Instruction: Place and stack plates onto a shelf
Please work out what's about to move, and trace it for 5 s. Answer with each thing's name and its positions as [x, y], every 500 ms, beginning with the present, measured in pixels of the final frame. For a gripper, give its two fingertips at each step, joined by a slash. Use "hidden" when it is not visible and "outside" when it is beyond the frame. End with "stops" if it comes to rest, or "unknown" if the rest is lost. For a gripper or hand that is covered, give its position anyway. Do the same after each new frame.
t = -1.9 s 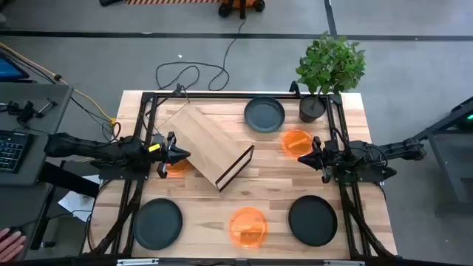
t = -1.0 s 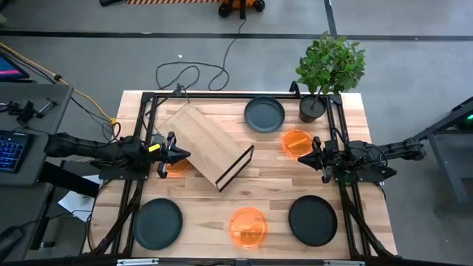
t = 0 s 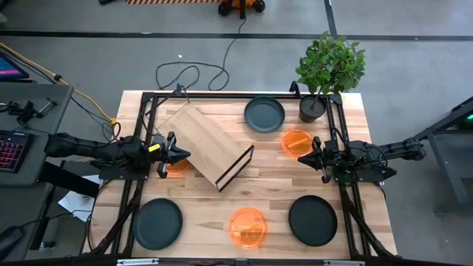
translucent orange plate: [297, 143] [297, 143] [297, 143] [297, 143] [297, 143] [297, 143] [297, 143] [297, 143] [294, 145] [289, 146] [280, 137]
robot's right gripper: [298, 159]/[298, 159] [298, 159]/[298, 159] [298, 159]/[298, 159] [298, 159]/[298, 159] [310, 131]/[310, 131] [292, 135]/[292, 135] [308, 147]/[316, 149] [310, 147]/[317, 150] [311, 147]/[312, 147] [305, 146]/[305, 146] [299, 140]/[299, 140]

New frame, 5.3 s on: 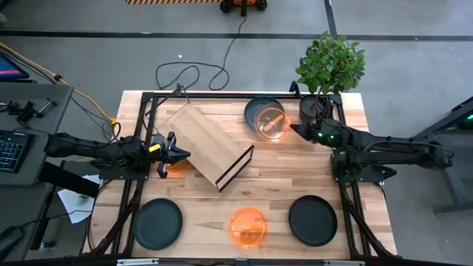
translucent orange plate: [272, 123] [256, 133] [239, 144] [223, 155] [224, 158] [224, 161] stops
robot's right gripper: [290, 125]/[290, 125] [258, 109]/[258, 109] [231, 129]/[231, 129] [229, 141]/[229, 141] [229, 143]/[229, 143] [229, 143]/[230, 141] [243, 130]/[245, 127] [262, 142]/[264, 139] [275, 131]/[279, 132] [275, 125]/[279, 128] [276, 124]/[276, 124]

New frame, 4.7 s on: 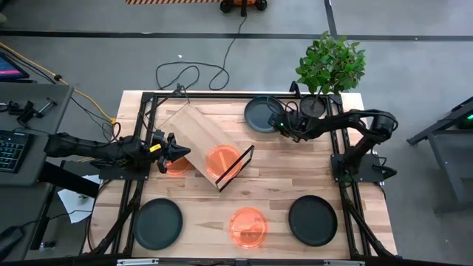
dark teal plate: [265, 114] [253, 118] [228, 121] [202, 124] [190, 131] [187, 130] stops
robot's left gripper: [190, 151]/[190, 151] [190, 148]/[190, 148] [181, 128]/[181, 128] [174, 121]/[174, 121] [173, 120]/[173, 120] [174, 121]/[174, 121] [175, 121]/[175, 121] [176, 121]/[176, 121] [184, 124]/[184, 126] [192, 153]/[192, 158] [180, 201]/[174, 208]
robot's right gripper: [274, 125]/[278, 128] [270, 122]/[270, 122] [248, 108]/[248, 108] [218, 116]/[218, 116] [205, 124]/[205, 124] [205, 121]/[205, 121] [202, 122]/[207, 121] [228, 120]/[234, 115] [242, 133]/[247, 128] [266, 132]/[271, 129] [269, 137]/[273, 132]

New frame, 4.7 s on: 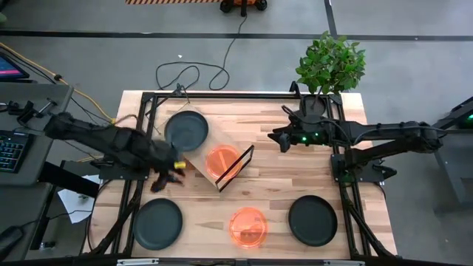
dark teal plate: [157, 224] [157, 224] [157, 224] [160, 217] [172, 183] [184, 149] [193, 122] [191, 127] [189, 130] [188, 128] [191, 134]
robot's left gripper: [184, 178]/[182, 184] [178, 207]/[171, 214] [180, 208]/[173, 213] [180, 210]/[176, 213] [173, 204]/[173, 204] [183, 144]/[183, 144] [175, 128]/[175, 128] [172, 136]/[172, 136] stops

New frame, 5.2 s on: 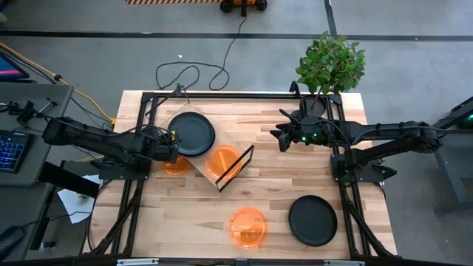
translucent orange plate: [176, 161] [176, 161] [176, 161] [176, 161] [176, 161] [176, 161] [176, 161] [175, 174] [173, 191] [172, 197] [172, 197]
robot's left gripper: [170, 138]/[171, 138] [170, 139]/[171, 138] [168, 139]/[173, 136] [172, 136]/[177, 136] [179, 171]/[179, 176] [173, 173]/[173, 173] [173, 165]/[173, 165] [180, 176]/[180, 176] [167, 208]/[167, 208] [170, 228]/[170, 228] [175, 179]/[175, 179]

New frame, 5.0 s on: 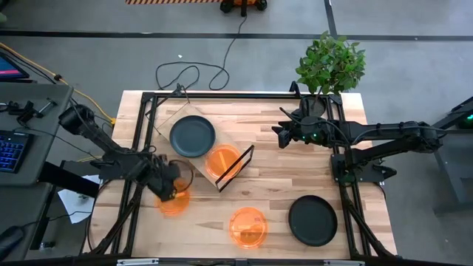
translucent orange plate: [172, 197] [172, 198] [173, 201] [173, 204] [174, 206] [174, 206] [174, 207] [178, 203] [188, 194] [202, 181] [216, 168]
robot's left gripper: [175, 179]/[175, 179] [172, 174]/[172, 174] [181, 193]/[181, 193] [181, 188]/[181, 191] [184, 183]/[182, 190] [184, 187]/[181, 194] [183, 189]/[181, 192] [184, 186]/[184, 187] [190, 162]/[190, 162] [203, 132]/[203, 132] [214, 146]/[214, 146]

